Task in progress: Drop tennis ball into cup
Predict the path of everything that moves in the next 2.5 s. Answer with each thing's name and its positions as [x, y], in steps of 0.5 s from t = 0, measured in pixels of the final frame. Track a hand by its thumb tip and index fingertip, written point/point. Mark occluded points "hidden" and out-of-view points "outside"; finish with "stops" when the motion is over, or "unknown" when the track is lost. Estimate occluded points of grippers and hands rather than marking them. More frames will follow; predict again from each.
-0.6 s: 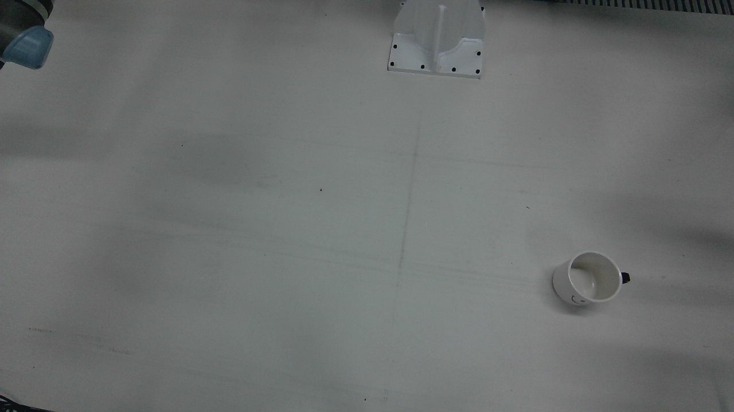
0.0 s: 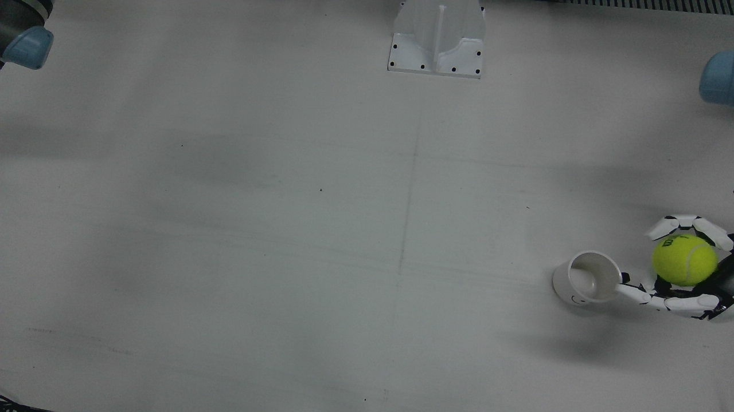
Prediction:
yellow tennis ball: [685, 260] [665, 256] [637, 264] [606, 275] [588, 282] [585, 283]
white and black robot hand: [649, 237]/[617, 287] [636, 234]/[604, 313] [633, 220]/[609, 328] [634, 203]/[618, 340] [634, 193]/[624, 347] outside

